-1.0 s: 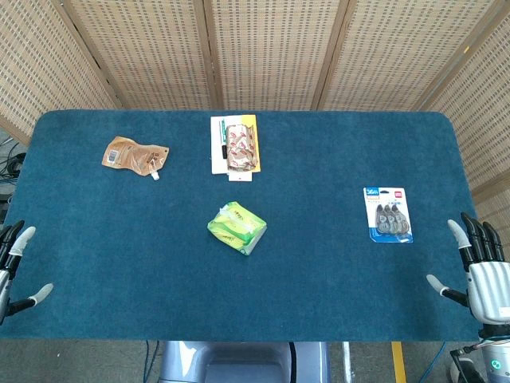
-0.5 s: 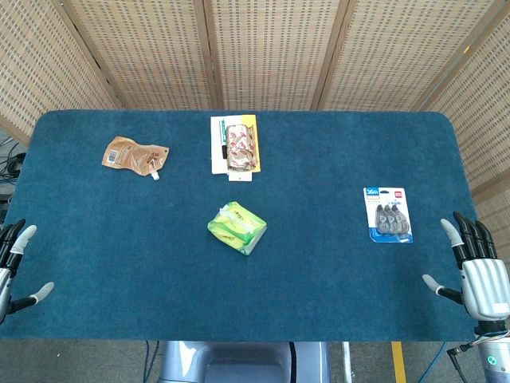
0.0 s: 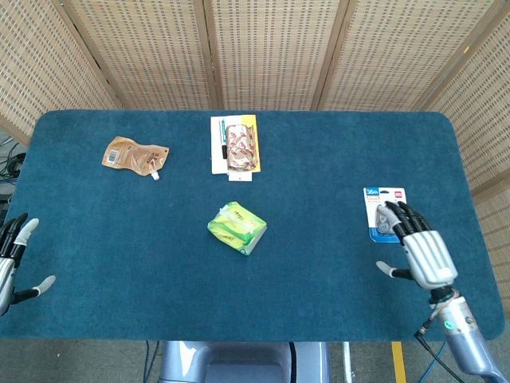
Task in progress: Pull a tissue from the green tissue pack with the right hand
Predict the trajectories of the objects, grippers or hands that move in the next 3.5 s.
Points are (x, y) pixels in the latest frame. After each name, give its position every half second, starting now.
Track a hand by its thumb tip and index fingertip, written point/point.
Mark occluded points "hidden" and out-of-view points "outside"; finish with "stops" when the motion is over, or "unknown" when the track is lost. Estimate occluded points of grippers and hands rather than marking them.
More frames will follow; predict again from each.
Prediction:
white tissue: (237, 221) (237, 221) (237, 221) (237, 221) (240, 221) (241, 220) (271, 186) (308, 175)
left robot hand: (54, 277)/(37, 220) (54, 270)/(37, 212) (56, 265)/(41, 207) (53, 265)/(36, 207) (49, 266)/(33, 208) (50, 266)/(34, 208) (53, 268)/(37, 209) (57, 268)/(42, 209)
right robot hand: (378, 263)/(379, 207) (302, 231)/(298, 209) (256, 232)/(253, 212) (249, 234)/(245, 218) (247, 230)/(246, 223) (243, 224)/(242, 218) (288, 185)/(289, 179) (329, 180)/(330, 174)

